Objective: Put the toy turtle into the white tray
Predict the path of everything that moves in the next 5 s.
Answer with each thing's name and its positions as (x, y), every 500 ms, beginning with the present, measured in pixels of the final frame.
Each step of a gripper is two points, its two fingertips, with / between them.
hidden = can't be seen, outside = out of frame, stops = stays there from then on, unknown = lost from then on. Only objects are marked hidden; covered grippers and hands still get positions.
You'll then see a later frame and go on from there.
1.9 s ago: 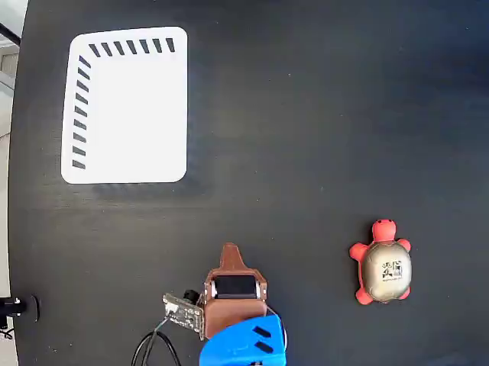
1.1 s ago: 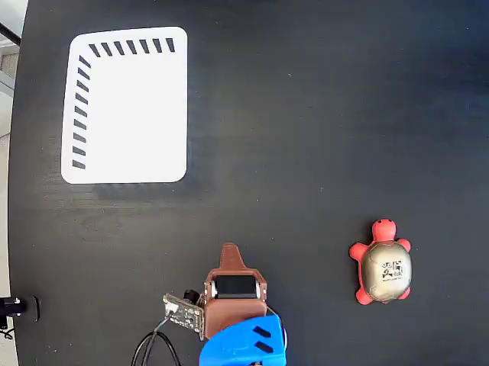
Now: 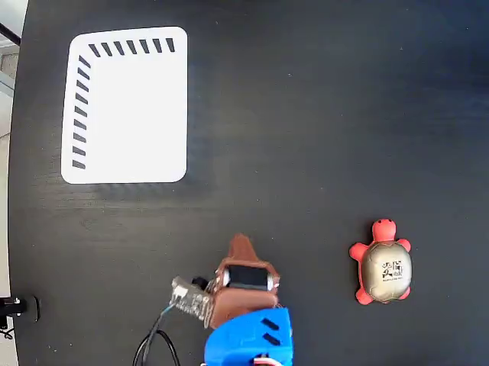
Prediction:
brown gripper on blue arm: (240, 235)/(240, 240) (300, 228)/(297, 236) (338, 247)/(333, 252) (382, 270)/(360, 277) (411, 284)/(372, 288) (419, 279)/(373, 286) (418, 273)/(371, 281) (411, 270)/(364, 278) (409, 268)/(363, 276) (409, 268)/(366, 275) (413, 266)/(372, 274)

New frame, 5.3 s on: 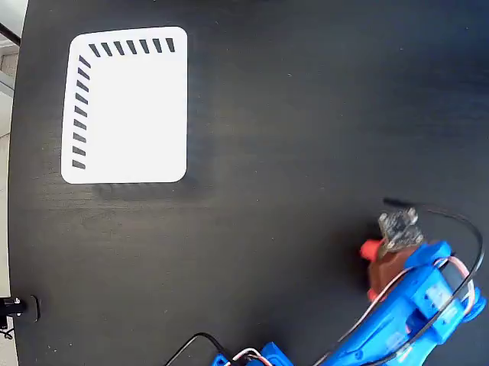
red toy turtle with gold shell: (397, 262) (390, 213) (278, 145) (142, 127) (120, 116) (121, 106) (126, 107) (136, 124) stops
brown gripper on blue arm: (419, 264)/(378, 274) (410, 205)/(375, 228) (295, 124)/(269, 165) (145, 96)/(143, 146) (119, 85)/(123, 136) (119, 75)/(123, 127) (119, 65)/(124, 122) (118, 56)/(124, 124) (116, 77)/(120, 124) (172, 138)/(174, 159) (215, 207)/(216, 216)

